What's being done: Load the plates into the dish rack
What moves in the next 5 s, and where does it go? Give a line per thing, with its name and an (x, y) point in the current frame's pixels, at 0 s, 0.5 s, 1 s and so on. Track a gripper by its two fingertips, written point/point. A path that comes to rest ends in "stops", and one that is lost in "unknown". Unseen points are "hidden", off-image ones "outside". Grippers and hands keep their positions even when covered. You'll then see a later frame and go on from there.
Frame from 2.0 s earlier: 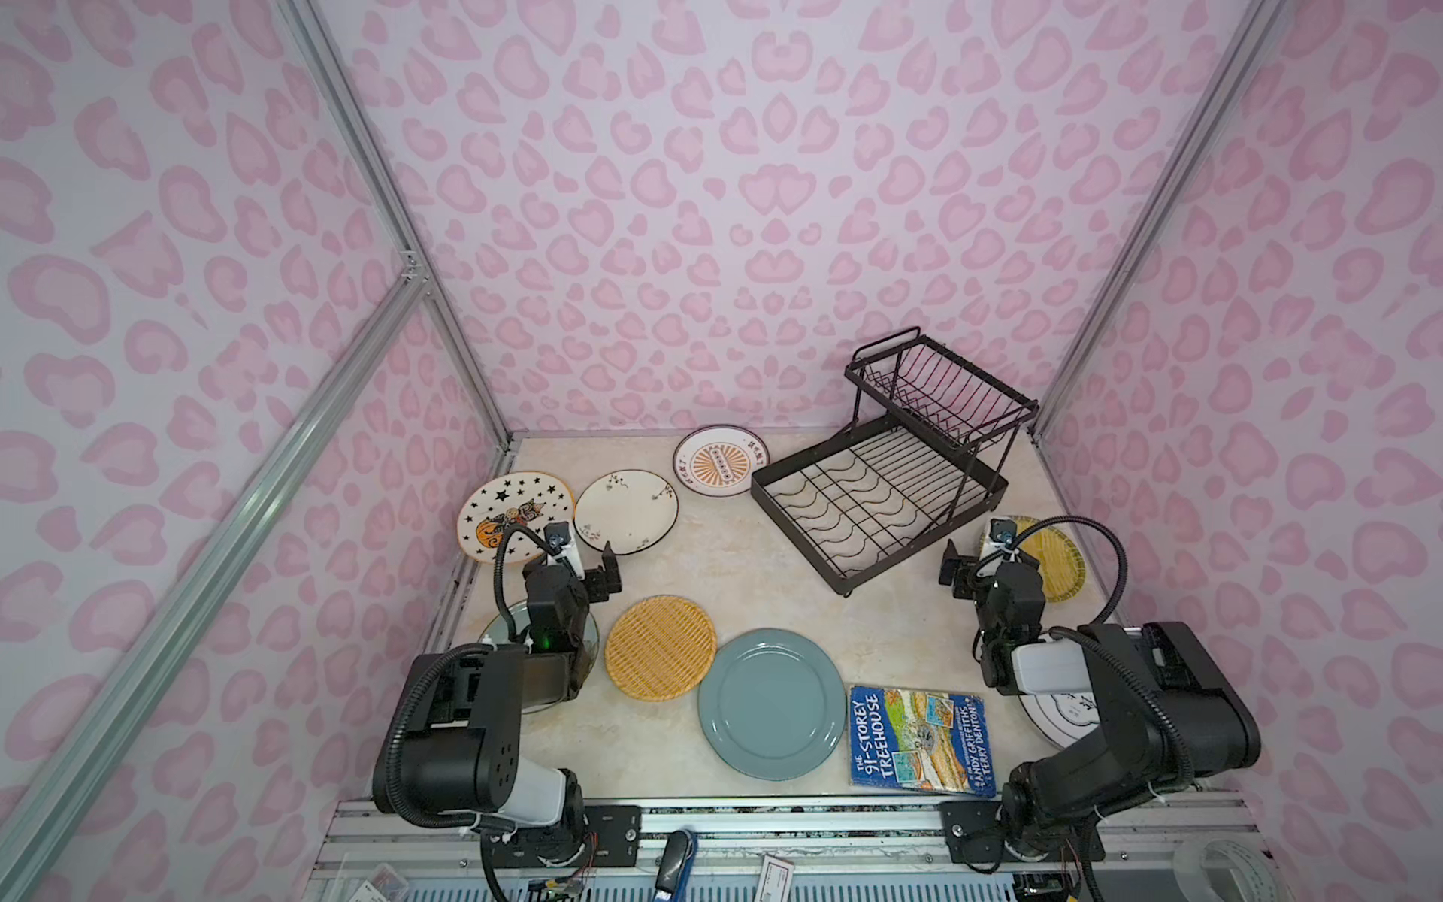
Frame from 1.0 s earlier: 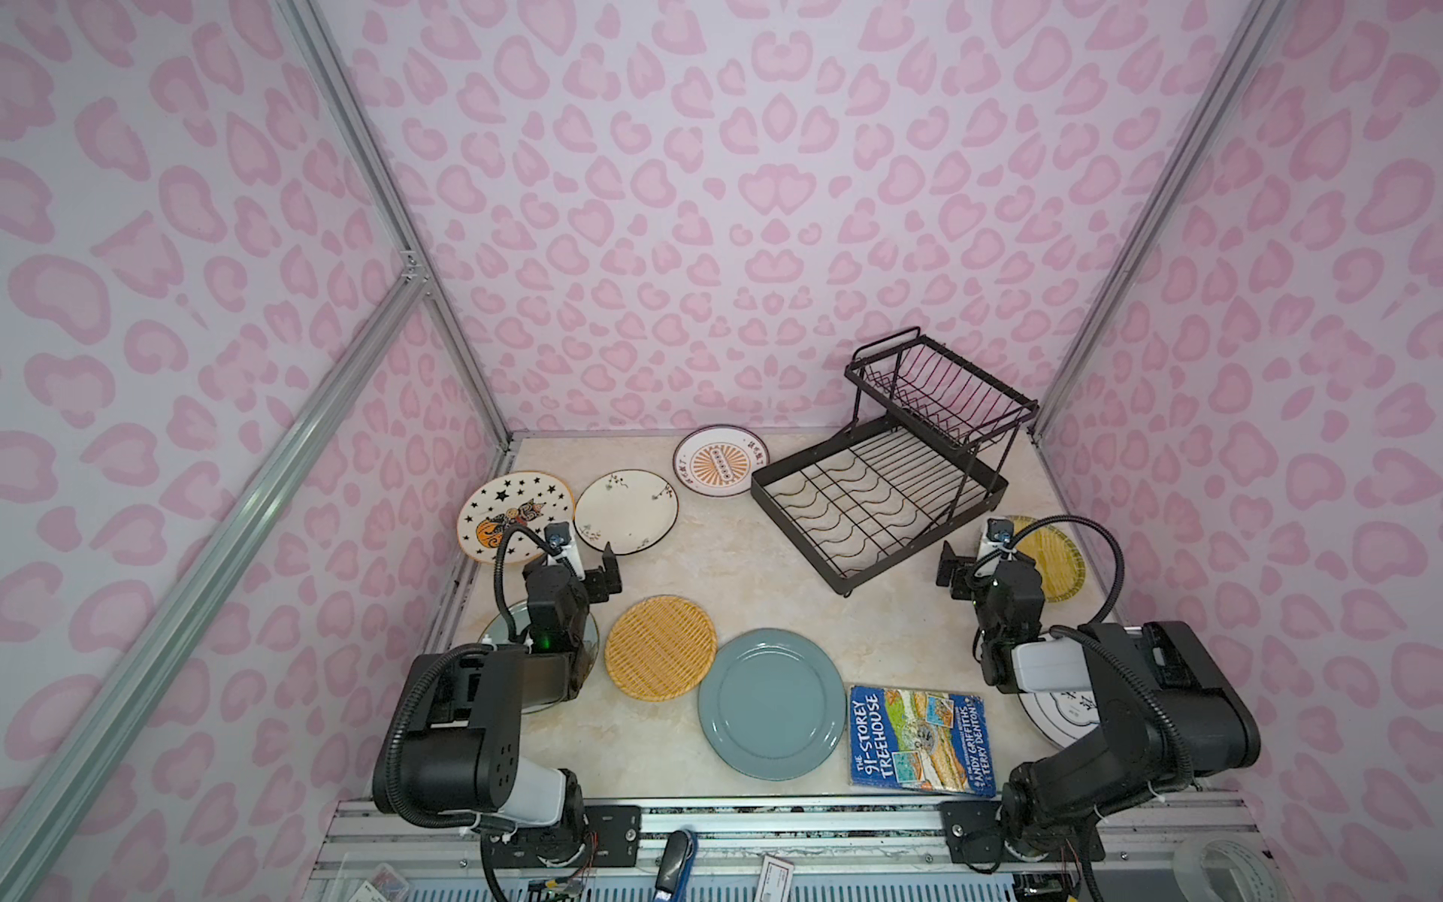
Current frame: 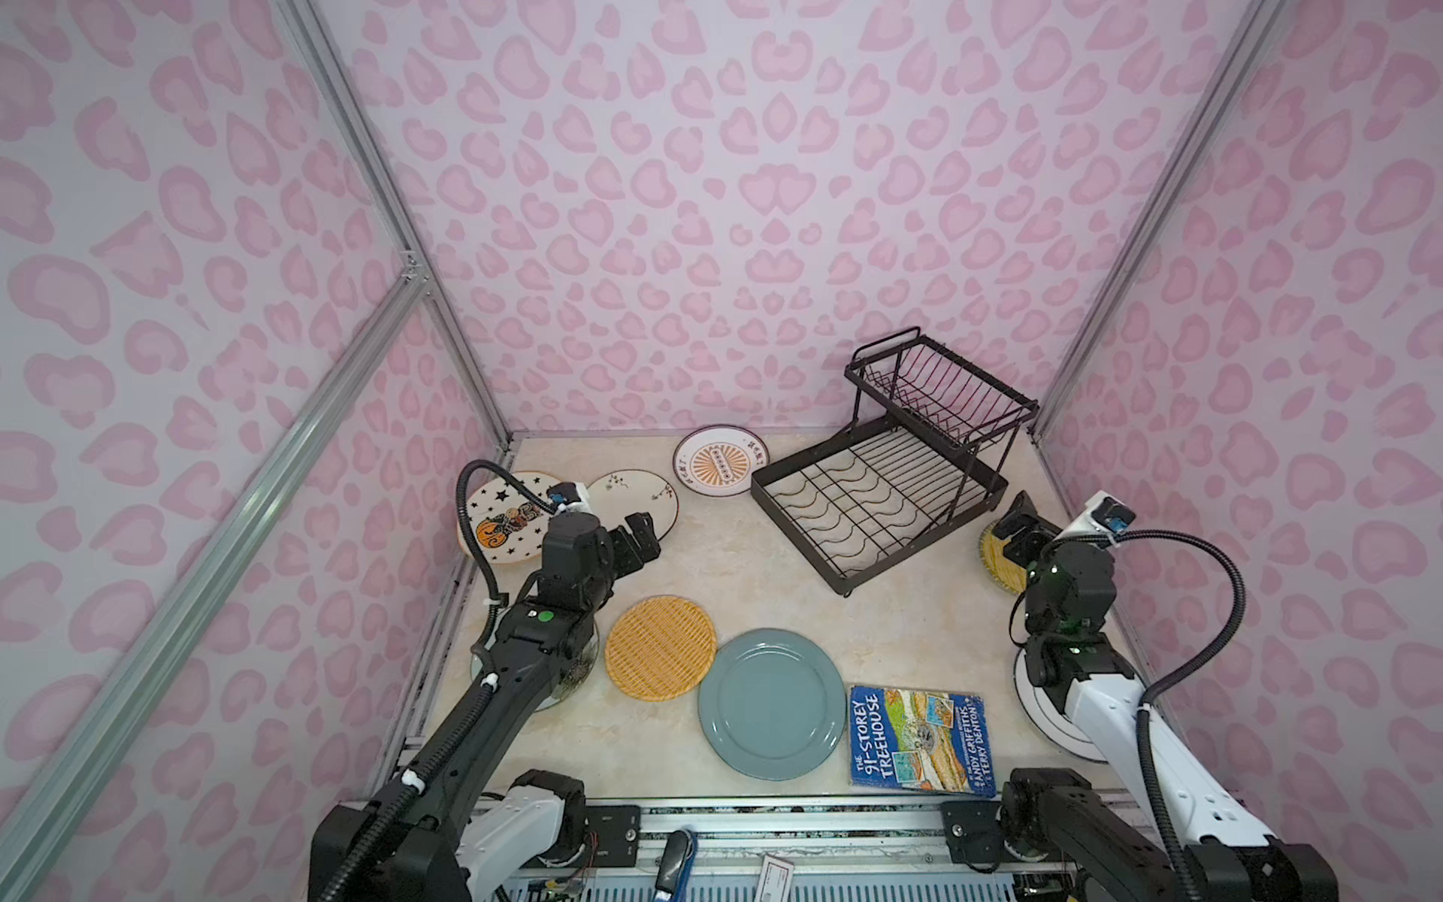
black two-tier dish rack: (895, 465) (895, 465) (892, 466) (883, 468) (871, 476) (861, 492) stops
robot's left gripper: (595, 536)/(646, 514) (705, 568)/(756, 550) (740, 567)/(791, 549) (761, 558)/(810, 537) (749, 551)/(792, 528) (739, 562)/(773, 545) (728, 567)/(760, 553) (721, 554)/(745, 545) (707, 546)/(728, 538) (701, 539)/(722, 530) (697, 528)/(719, 518)
robot's right gripper: (1019, 495)/(1076, 527) (975, 475)/(1020, 495) (949, 469)/(985, 478) (948, 465)/(951, 465) (916, 486)/(921, 486) (910, 508)/(915, 507) (898, 511)/(928, 509) (897, 516)/(951, 510) (946, 536)/(1003, 537) (947, 534)/(1004, 537) (936, 530)/(990, 533)

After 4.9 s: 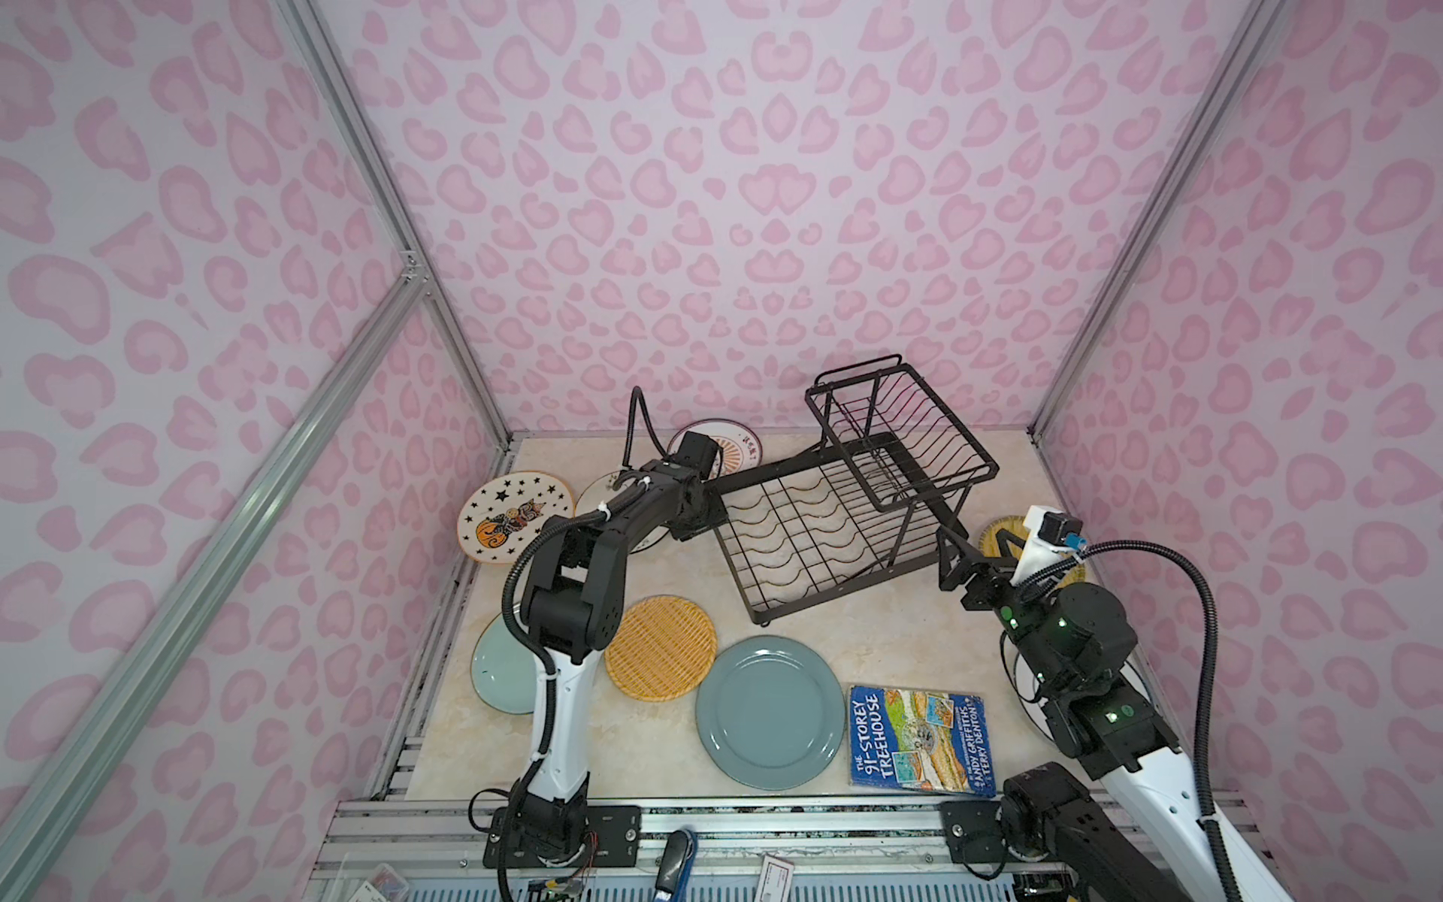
large grey-green plate: (769, 713) (769, 713) (769, 713) (769, 713) (769, 713) (769, 713) (772, 711) (783, 706) (790, 695) (782, 679) (791, 642)
robot's left gripper: (697, 528)/(719, 518) (685, 511)/(717, 496) (618, 579)/(671, 560) (650, 671)/(695, 654) (674, 705)/(718, 688) (689, 714)/(731, 698) (707, 711)/(743, 692) (721, 707)/(746, 692) (748, 675)/(750, 673) (729, 664)/(732, 663) (731, 640)/(734, 639)
robot's right gripper: (940, 529)/(996, 532) (920, 531)/(973, 539) (907, 539)/(956, 544) (877, 559)/(918, 558) (866, 568)/(905, 563) (861, 573)/(899, 569) (860, 579)/(898, 575) (859, 580)/(897, 576) (860, 581)/(898, 577) (861, 571)/(900, 565) (856, 563)/(894, 553)

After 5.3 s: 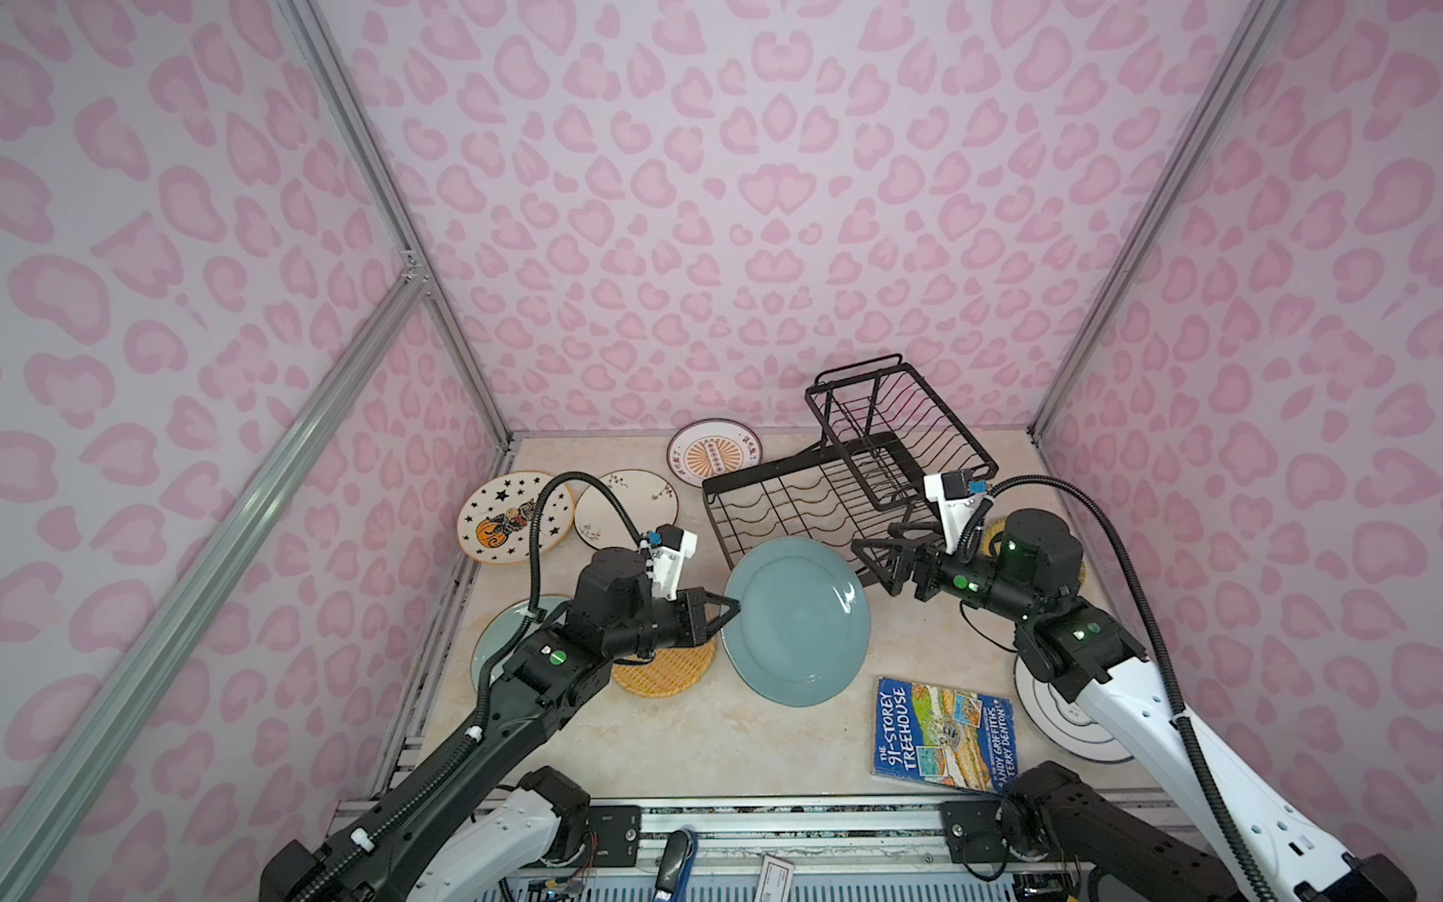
large grey-green plate: (796, 620) (757, 555) (750, 541) (747, 543) (769, 494) (798, 433) (824, 382) (843, 378) (861, 373) (878, 383) (886, 414)
robot's left gripper: (736, 606)/(738, 606) (690, 545)/(692, 544) (677, 522)/(677, 521) (678, 519)/(678, 519) (672, 473)/(674, 472) (603, 453)/(618, 433) (610, 454)/(625, 445) (644, 496)/(665, 492) (661, 533)/(686, 528) (682, 554)/(713, 545) (713, 575)/(754, 574)
robot's right gripper: (853, 544)/(887, 529) (839, 515)/(871, 503) (799, 495)/(827, 487) (785, 490)/(793, 485) (762, 487)/(762, 489) (792, 408)/(793, 408) (873, 352)/(875, 349) (908, 318)/(912, 314) (893, 314)/(896, 309) (896, 356)/(898, 351) (913, 392)/(915, 386)

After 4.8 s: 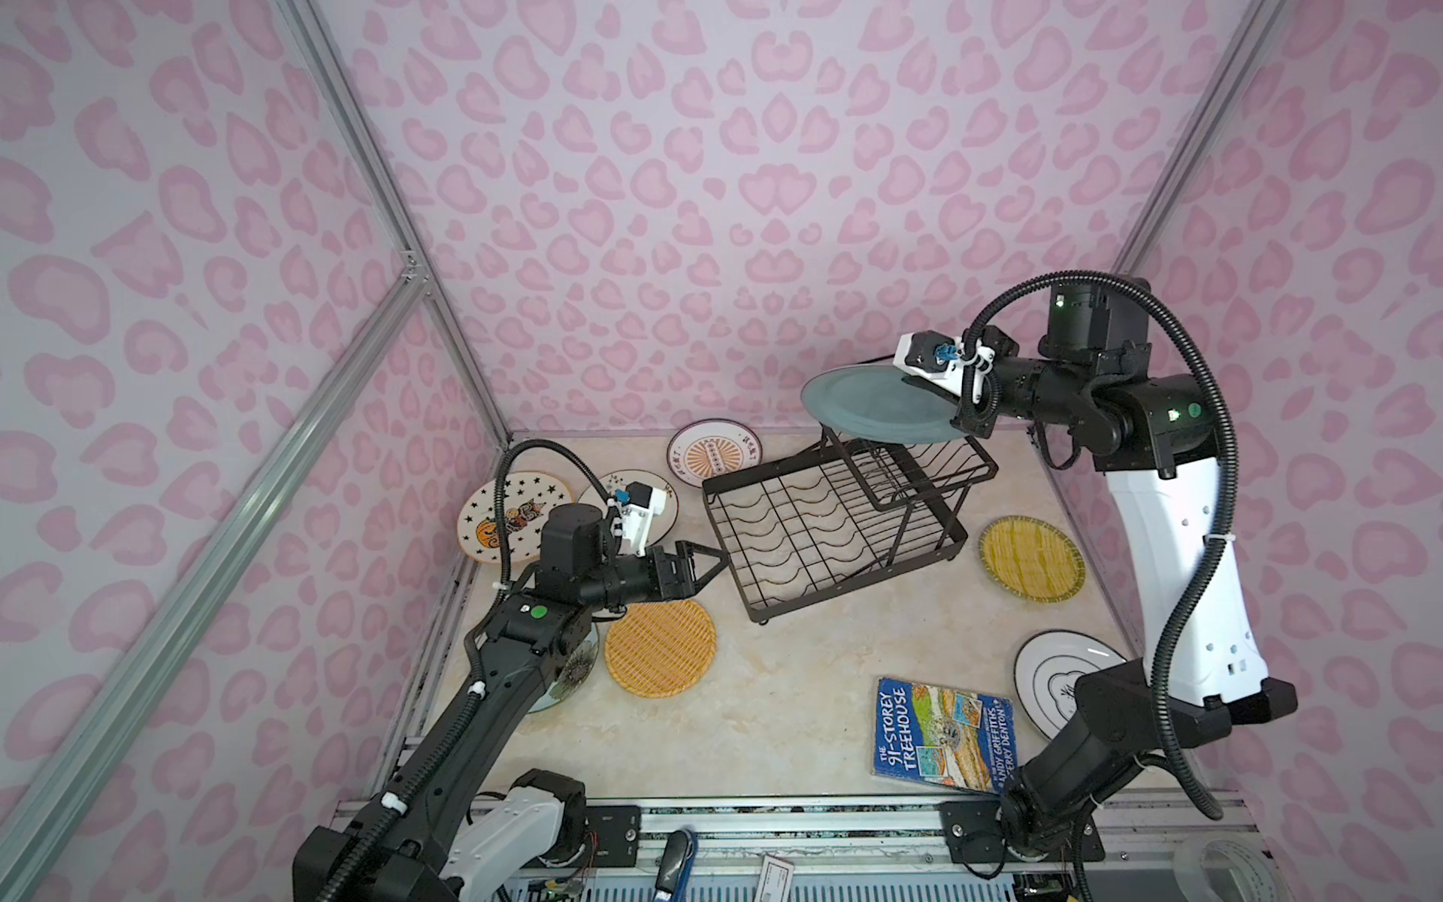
large grey-green plate: (886, 404) (886, 428) (881, 433) (878, 431) (871, 429) (866, 423) (870, 429) (874, 429) (871, 427) (858, 442) (849, 461)
black two-tier dish rack: (855, 494) (855, 494) (855, 494) (855, 507) (868, 525) (860, 516) (833, 490) stops
robot's left gripper: (695, 562)/(728, 558) (692, 543)/(740, 532) (693, 507)/(722, 500) (707, 517)/(709, 516) (713, 553)/(715, 551) (708, 559)/(710, 556) (713, 567)/(715, 563) (724, 580)/(726, 576) (707, 609)/(744, 565) (683, 489)/(744, 504) (733, 403)/(771, 464)
robot's right gripper: (907, 375)/(909, 369) (909, 403)/(911, 397) (907, 414)/(910, 408) (906, 408)/(910, 402) (901, 404)/(905, 398) (896, 400)/(899, 394) (899, 408)/(902, 403) (905, 406)/(908, 400) (905, 404)/(908, 399) (891, 415)/(894, 410) (883, 434)/(885, 429)

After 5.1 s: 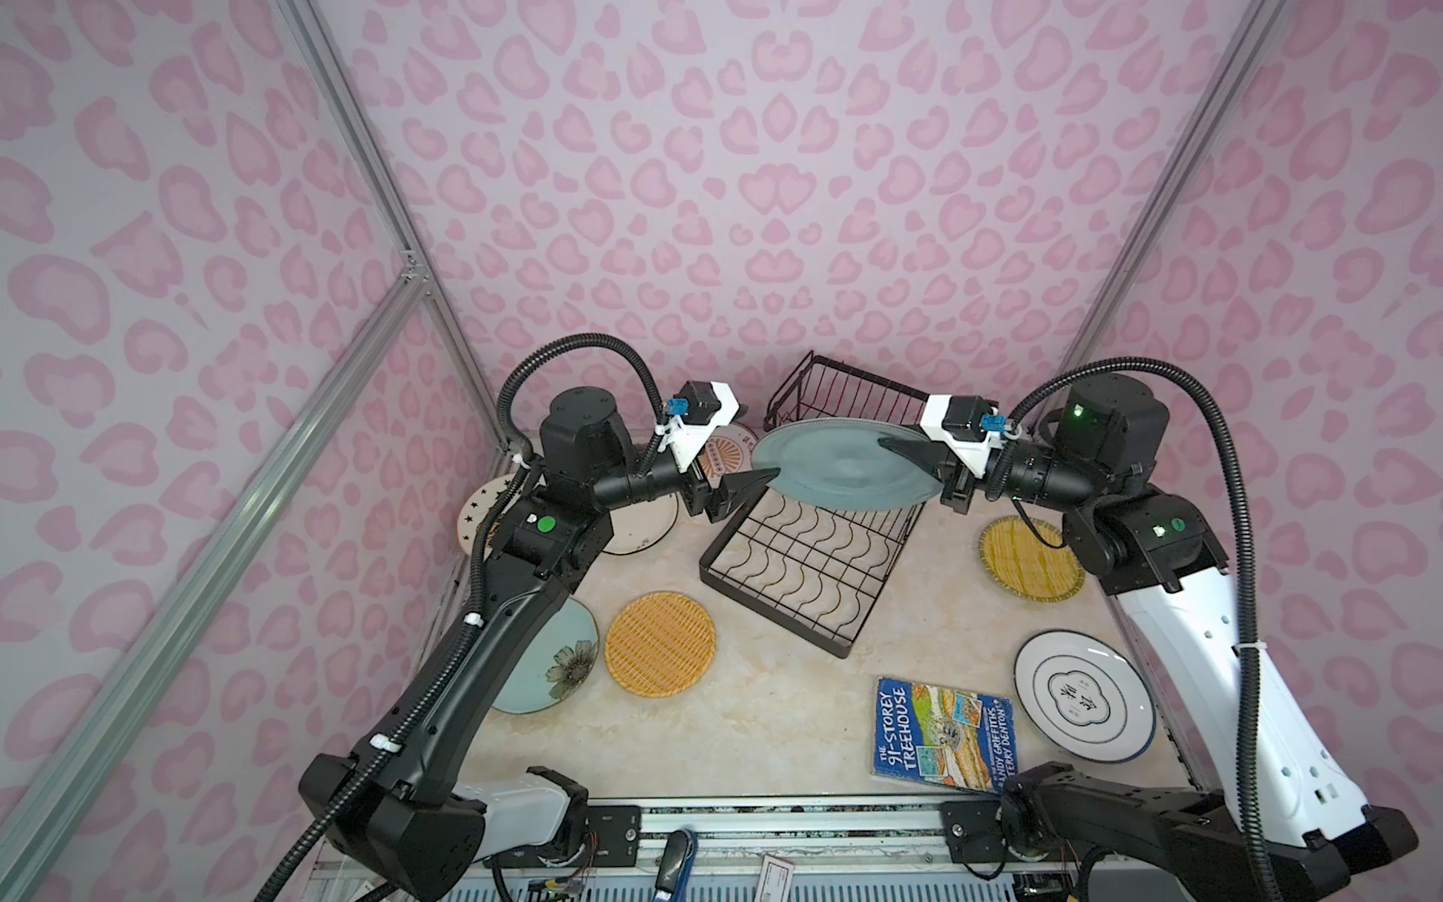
large grey-green plate: (848, 465) (841, 470) (838, 465) (825, 435) (806, 343) (804, 330) (811, 342) (814, 347) stops
robot's left gripper: (745, 409)/(776, 469) (788, 423)/(797, 458) (801, 451)/(803, 458) (777, 421)/(781, 425) (772, 333)/(779, 334) (774, 326)/(780, 328) (777, 329)/(783, 332) (781, 334)/(787, 336) (784, 334)/(790, 337) (781, 338)/(787, 341) (786, 346)/(791, 349)
robot's right gripper: (881, 438)/(883, 432) (875, 445)/(876, 439) (873, 447)/(877, 436) (937, 431)/(1006, 390) (934, 486)/(996, 471) (906, 529)/(960, 515) (906, 536)/(960, 524) (902, 540)/(956, 528) (899, 543)/(952, 532) stops

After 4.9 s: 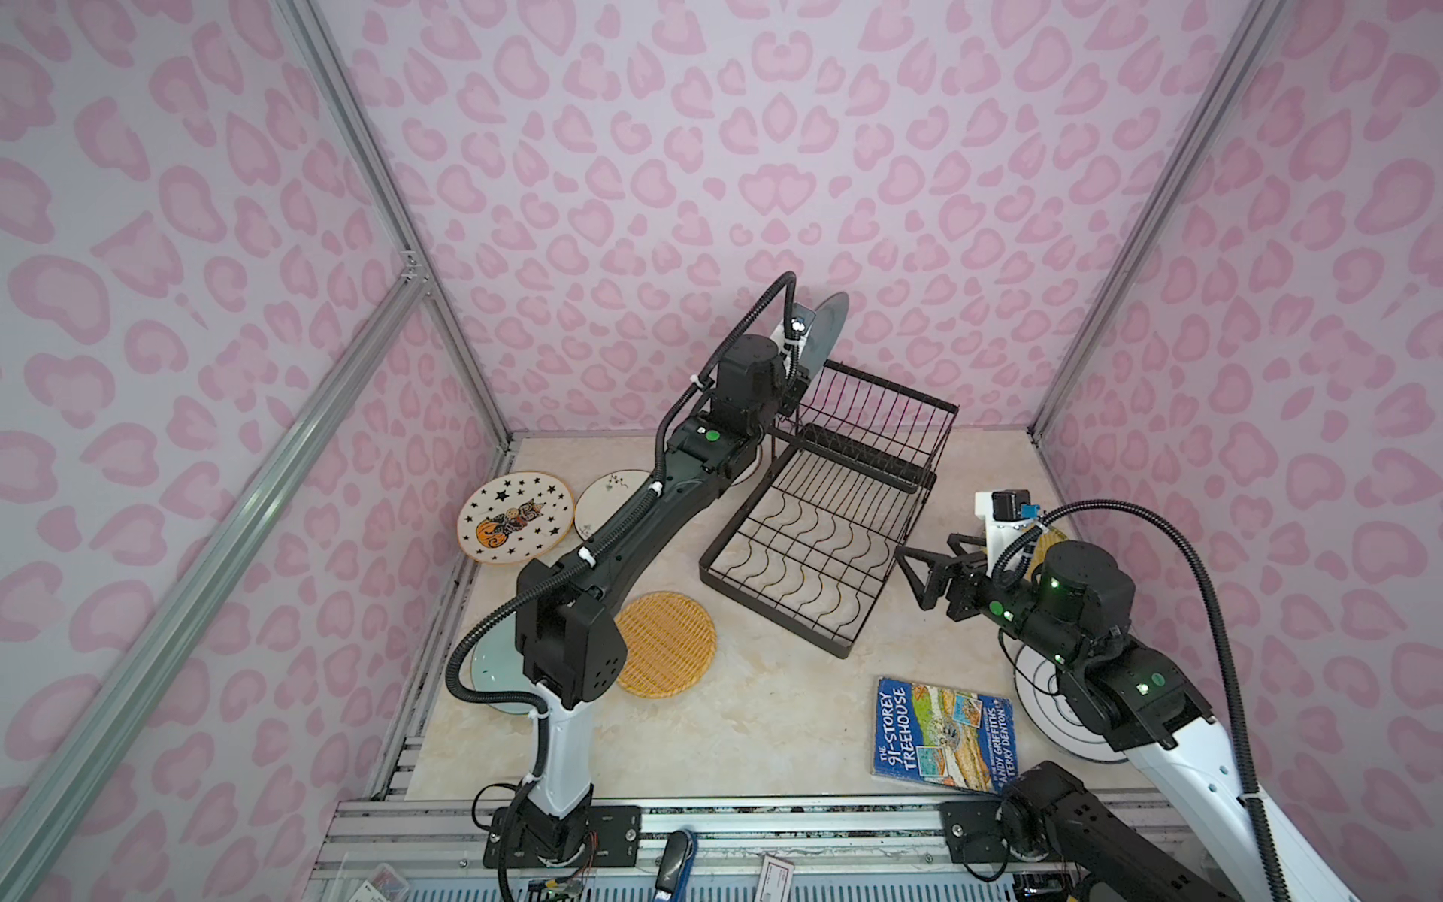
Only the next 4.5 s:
robot's left gripper: (783, 343)/(789, 346) (782, 346)/(788, 349) (781, 336)/(787, 339) (787, 342)/(792, 345) (791, 344)/(797, 347) (792, 340)/(805, 347) (780, 327)/(801, 337) (773, 323)/(799, 335) (769, 306)/(809, 322) (747, 295)/(806, 317)

